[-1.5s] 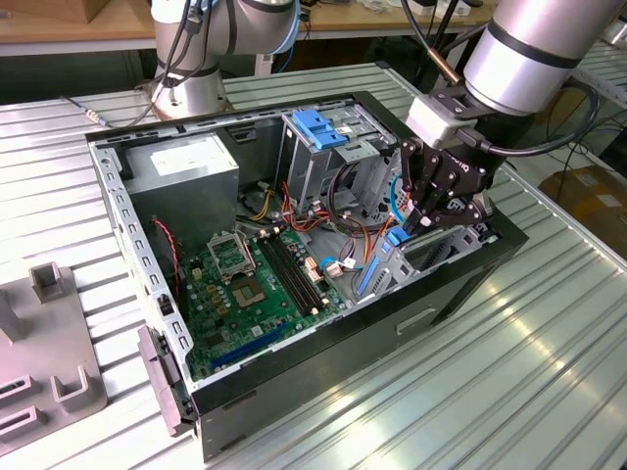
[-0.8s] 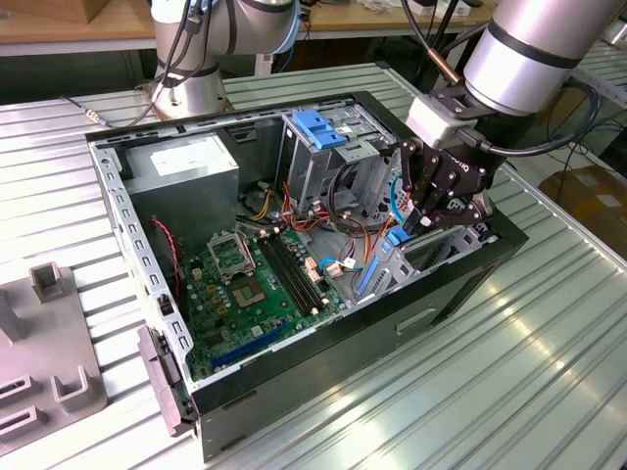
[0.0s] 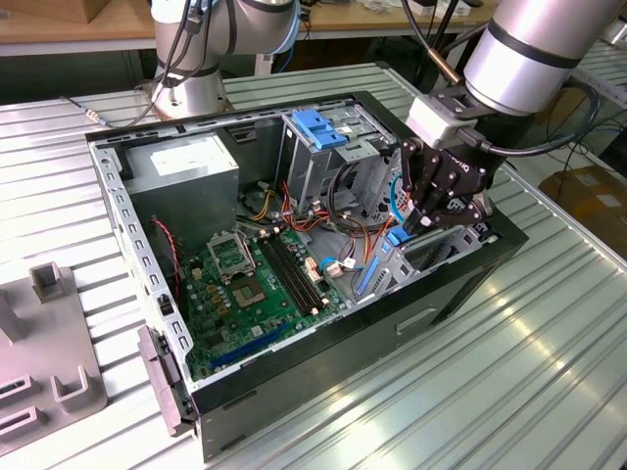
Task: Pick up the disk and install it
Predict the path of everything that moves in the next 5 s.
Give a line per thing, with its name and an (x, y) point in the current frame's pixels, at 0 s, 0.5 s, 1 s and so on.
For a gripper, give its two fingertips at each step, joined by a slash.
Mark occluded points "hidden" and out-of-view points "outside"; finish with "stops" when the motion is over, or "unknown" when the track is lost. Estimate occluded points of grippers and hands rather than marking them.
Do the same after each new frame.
black power connector with coloured wires: (409, 226) (414, 224) (420, 223) (425, 221) (435, 213) (437, 212) (437, 211) (438, 209) stops
gripper: (416, 227)/(416, 227) (419, 226)/(419, 226) (422, 224)/(422, 224) (429, 221)/(429, 221) (440, 214)/(440, 214) (440, 213)/(440, 213) (441, 211)/(441, 211) (442, 210)/(442, 210) stops

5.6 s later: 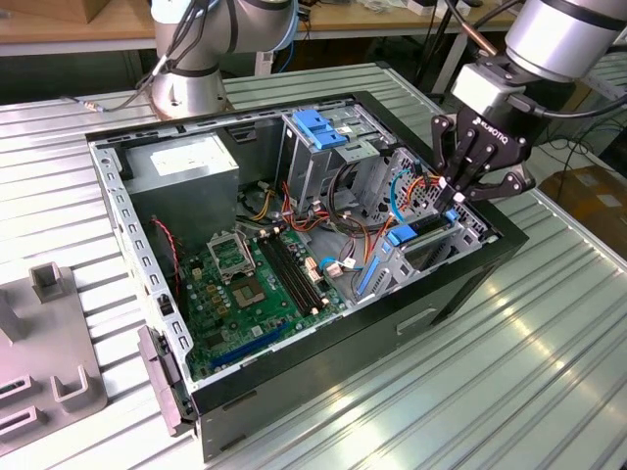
black power connector with coloured wires: (442, 205) (443, 203) (444, 202) (445, 201) (445, 200) (446, 198) (447, 196) (447, 195) (449, 194) (450, 191) (456, 190)
gripper: (445, 205)/(445, 205) (446, 204)/(446, 204) (447, 202)/(447, 202) (448, 201)/(448, 201) (448, 200)/(449, 200) (450, 198)/(450, 199) (450, 197)/(451, 197) (452, 195)/(452, 195) stops

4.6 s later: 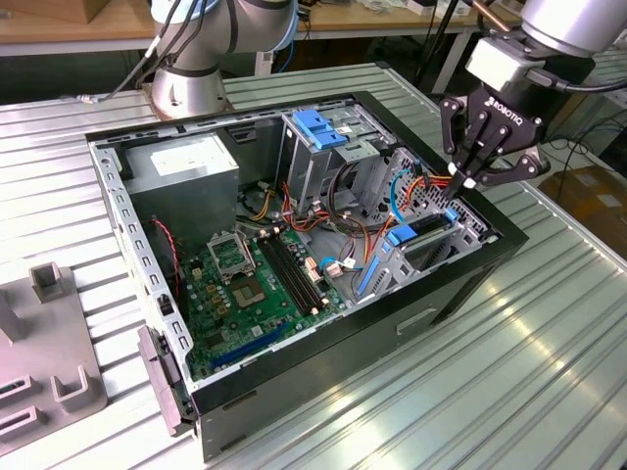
black power connector with coloured wires: (451, 191) (457, 190) (463, 187) (468, 183) stops
gripper: (454, 192)/(454, 192) (456, 192)/(456, 192) (467, 188)/(467, 188) (471, 183)/(471, 183) (471, 183)/(471, 183) (470, 182)/(471, 182) (465, 176)/(476, 182) (462, 172)/(478, 182) (456, 168)/(481, 182) stops

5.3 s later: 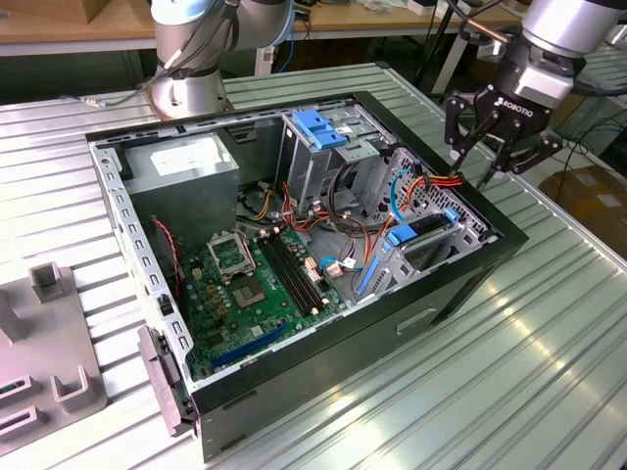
gripper: (454, 171)/(479, 183) (453, 171)/(478, 181) (451, 171)/(477, 180) (449, 172)/(475, 180) (449, 174)/(474, 180) (449, 175)/(473, 179) (448, 173)/(472, 177) (448, 173)/(472, 177) (454, 175)/(469, 177) stops

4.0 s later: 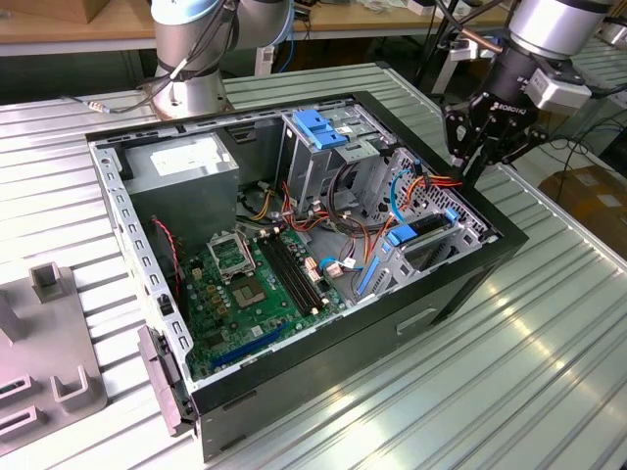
black power connector with coloured wires: (466, 182) (466, 182) (465, 182) (464, 181) (464, 181) (462, 182) (458, 183) (453, 184) stops
gripper: (454, 175)/(469, 177) (456, 176)/(470, 178) (460, 176)/(465, 177) (462, 175)/(467, 176) (462, 174)/(467, 175) (460, 175)/(466, 176) (455, 177)/(460, 178) (452, 178)/(457, 179) stops

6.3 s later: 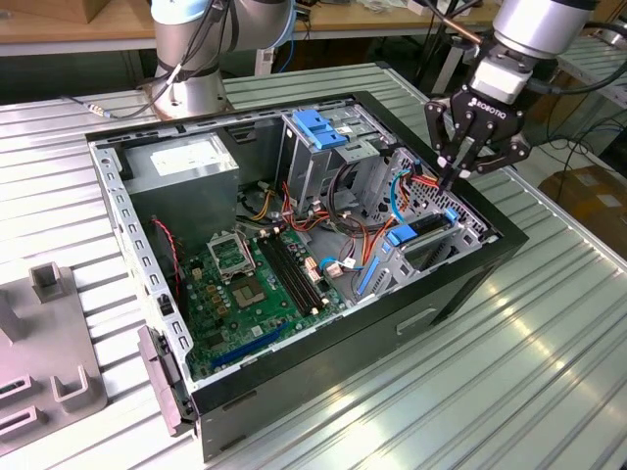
black power connector with coloured wires: (443, 186) (441, 186) (440, 187) (437, 187) (435, 188) (433, 190) (431, 194) (431, 198) (433, 202) (434, 206) (436, 210)
gripper: (443, 180)/(448, 183) (443, 180)/(447, 183) (442, 181)/(446, 184) (438, 183)/(443, 186) (437, 184)/(441, 187) (434, 187)/(439, 190) (433, 191)/(438, 195) (433, 195)/(437, 199) (437, 203)/(441, 207) stops

